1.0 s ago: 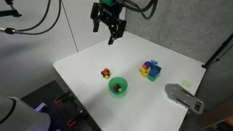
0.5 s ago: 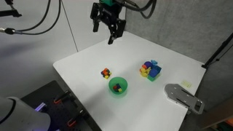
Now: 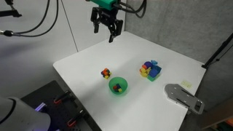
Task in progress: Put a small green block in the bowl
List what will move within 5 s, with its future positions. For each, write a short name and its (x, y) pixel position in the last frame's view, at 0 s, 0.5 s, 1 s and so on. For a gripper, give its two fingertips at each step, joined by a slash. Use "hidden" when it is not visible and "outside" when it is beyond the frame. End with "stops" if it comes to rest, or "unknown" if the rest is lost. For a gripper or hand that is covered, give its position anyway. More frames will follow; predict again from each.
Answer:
gripper: (109, 42)/(96, 34) (108, 45)/(96, 39) (106, 54)/(94, 50) (106, 65)/(95, 62) (106, 74)/(97, 70) (106, 76)/(97, 72) (106, 79)/(98, 75) (106, 80)/(98, 76) (108, 80)/(100, 77) (110, 78)/(102, 75) (111, 77)/(104, 74)

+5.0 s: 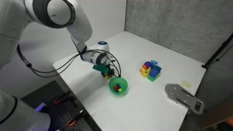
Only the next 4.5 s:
small dark green block: (108, 71) (108, 72) (110, 72) (112, 72) (114, 74) (117, 79) (120, 85) (122, 88) stops
gripper: (111, 77)/(104, 74) (111, 75)/(106, 73) (110, 75)/(107, 74) (111, 74)/(109, 73) (117, 74)/(114, 73) (120, 80)/(117, 78) (123, 81)/(115, 76) (120, 73)/(111, 67) (114, 57)/(105, 51) (111, 49)/(102, 43)

